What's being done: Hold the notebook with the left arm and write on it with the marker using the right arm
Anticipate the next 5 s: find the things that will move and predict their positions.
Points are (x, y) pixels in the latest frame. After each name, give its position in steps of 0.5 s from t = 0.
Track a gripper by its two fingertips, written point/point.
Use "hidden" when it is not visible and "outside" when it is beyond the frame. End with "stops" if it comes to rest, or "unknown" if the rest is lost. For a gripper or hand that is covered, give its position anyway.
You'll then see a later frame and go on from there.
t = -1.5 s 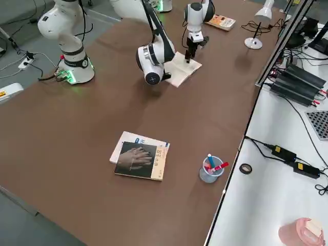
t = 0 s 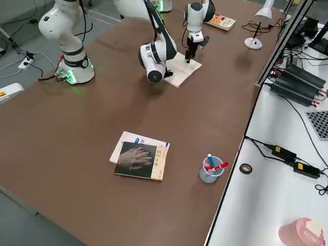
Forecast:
left gripper: (160, 69)/(162, 67) (160, 70)/(162, 68) (160, 70)/(162, 69) (159, 71)/(161, 69) (159, 74)/(161, 72) (160, 84)/(162, 82) (160, 93)/(162, 91) (161, 101)/(162, 98) (161, 103)/(162, 100) (161, 105)/(162, 101) (162, 101)/(167, 96)
right gripper: (188, 63)/(192, 58) (188, 63)/(192, 58) (188, 63)/(192, 58) (188, 63)/(193, 58) (189, 63)/(194, 58) (193, 59)/(198, 54) (203, 47)/(208, 42) (212, 36)/(218, 30) (223, 23)/(228, 18) (233, 11)/(239, 5) outside

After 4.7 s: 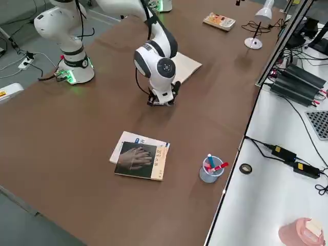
left gripper: (160, 106)/(162, 102) (164, 98)/(169, 92) (167, 91)/(176, 82) (170, 84)/(183, 72) (172, 54)/(185, 43) (174, 36)/(187, 26) (174, 37)/(187, 27) stops

